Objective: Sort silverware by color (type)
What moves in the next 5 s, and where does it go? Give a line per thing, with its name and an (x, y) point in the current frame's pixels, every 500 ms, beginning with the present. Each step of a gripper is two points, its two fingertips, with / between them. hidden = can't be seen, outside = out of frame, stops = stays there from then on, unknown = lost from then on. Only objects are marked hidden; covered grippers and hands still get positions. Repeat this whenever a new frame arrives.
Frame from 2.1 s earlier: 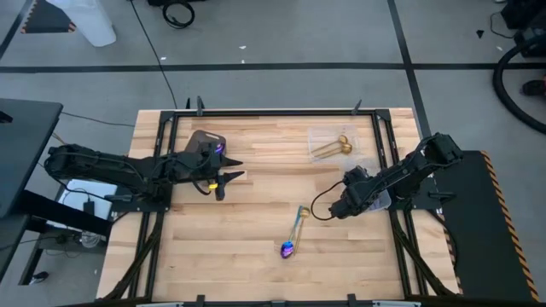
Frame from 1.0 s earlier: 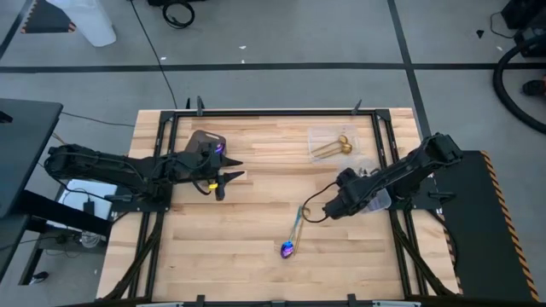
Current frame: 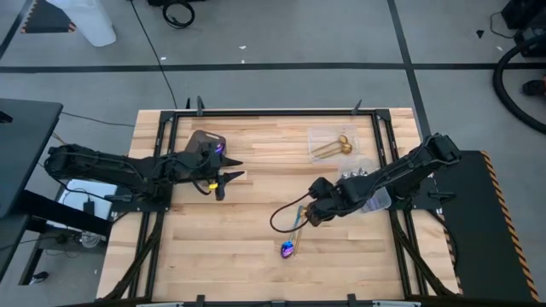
robot's left gripper: (243, 163)/(245, 172) (243, 163)/(245, 171) (243, 162)/(245, 171) (243, 163)/(245, 171) (243, 159)/(245, 167) (242, 160)/(244, 168) (242, 155)/(245, 164) (236, 136)/(240, 143) (234, 131)/(238, 138) stops
robot's right gripper: (318, 204)/(322, 200) (308, 219)/(312, 215) (302, 223)/(306, 219) (293, 226)/(297, 221) (293, 221)/(296, 217) (295, 225)/(302, 220) (295, 227)/(302, 221) (299, 227)/(307, 222) (302, 230)/(310, 226) (304, 233)/(309, 230) (307, 232)/(308, 231)

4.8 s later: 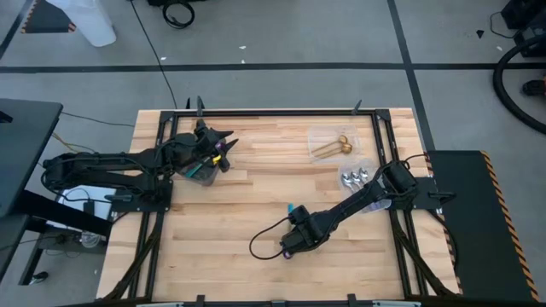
gold spoon: hidden hidden hidden hidden hidden hidden hidden (318, 190) (322, 180) (327, 165) (334, 147)
robot's right gripper: (306, 232)/(308, 232) (309, 230)/(310, 229) (319, 223)/(320, 222) (324, 219)/(325, 218) (320, 210)/(320, 210) (318, 201)/(319, 200) (321, 196)/(321, 196) (327, 188)/(328, 188) (331, 181)/(331, 181) (335, 168)/(335, 168) (341, 149)/(341, 149)

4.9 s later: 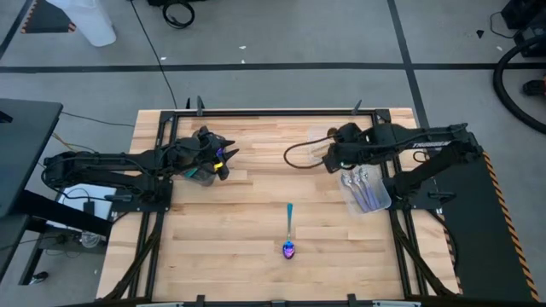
gold spoon: (334, 149) (333, 139) (315, 134) (290, 126) (280, 126) (278, 128) (278, 129) (279, 132) (280, 131) (288, 130) (297, 130)
robot's left gripper: (235, 142)/(239, 149) (235, 142)/(239, 149) (244, 152)/(246, 160) (244, 141)/(245, 151) (258, 136)/(260, 146) (284, 133)/(286, 142) (285, 136)/(286, 140) (286, 139)/(286, 140) (285, 141)/(285, 142) (284, 140)/(285, 141) (297, 138)/(298, 140)
robot's right gripper: (340, 152)/(341, 152) (342, 141)/(343, 141) (319, 138)/(320, 137) (287, 125)/(287, 124) (278, 130)/(278, 129) (277, 132)/(277, 131) (277, 132)/(277, 131) (277, 136)/(277, 134) (282, 147)/(285, 141) (287, 163)/(290, 156) (299, 168)/(302, 161)

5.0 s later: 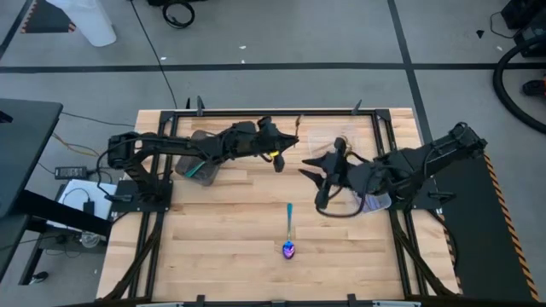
gold spoon: (297, 130) (306, 129) (315, 128) (315, 130) (312, 140) (311, 147) (313, 151) (315, 149) (317, 136) (324, 130) (329, 126)
robot's left gripper: (297, 138)/(298, 140) (304, 140)/(305, 142) (306, 139)/(307, 140) (308, 135)/(308, 136) (303, 150)/(303, 151) (299, 160)/(300, 161) (305, 164)/(305, 165) (309, 163)/(309, 164) (309, 148)/(310, 149) (315, 142)/(315, 143) (327, 137)/(328, 138)
robot's right gripper: (299, 168)/(302, 161) (305, 176)/(308, 169) (313, 176)/(317, 168) (327, 166)/(332, 160) (332, 162)/(336, 158) (317, 179)/(317, 174) (321, 165)/(320, 160) (319, 159)/(318, 154) (318, 160)/(322, 152) (328, 162)/(333, 154) (330, 161)/(336, 153)

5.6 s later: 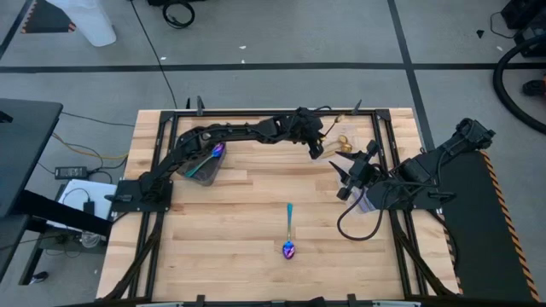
gold spoon: (332, 127) (331, 132) (331, 137) (332, 141) (333, 143) (332, 145) stops
robot's left gripper: (326, 138)/(327, 139) (324, 141)/(324, 142) (322, 146)/(322, 147) (325, 149)/(326, 151) (324, 150)/(325, 152) (324, 147)/(325, 149) (323, 159)/(323, 162) (303, 192)/(301, 195) (296, 211)/(294, 213) (296, 210)/(291, 216) (293, 204)/(288, 211)
robot's right gripper: (330, 161)/(335, 153) (330, 161)/(335, 153) (329, 163)/(334, 154) (329, 163)/(334, 154) (329, 163)/(334, 154) (329, 163)/(334, 154) (329, 165)/(334, 156) (327, 168)/(331, 159) (326, 169)/(331, 160) (324, 184)/(327, 174) (324, 193)/(325, 182)

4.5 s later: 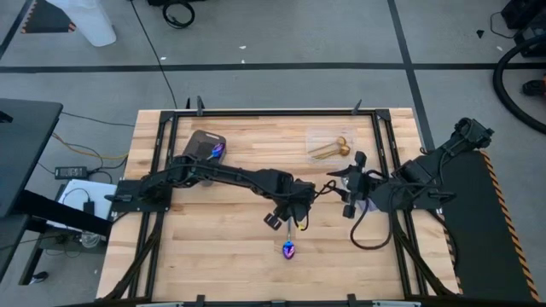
robot's left gripper: (296, 210)/(291, 216) (293, 204)/(288, 211) (288, 207)/(282, 213) (287, 218)/(280, 224) (290, 225)/(282, 229) (292, 227)/(284, 231) (292, 229)/(284, 231) (283, 229)/(280, 230) (281, 229)/(280, 229) (280, 227)/(279, 227) (275, 223)/(274, 223)
robot's right gripper: (324, 184)/(327, 174) (324, 193)/(325, 182) (327, 206)/(327, 188) (335, 199)/(337, 184) (336, 200)/(339, 186) (341, 190)/(346, 178) (340, 185)/(346, 173) stops

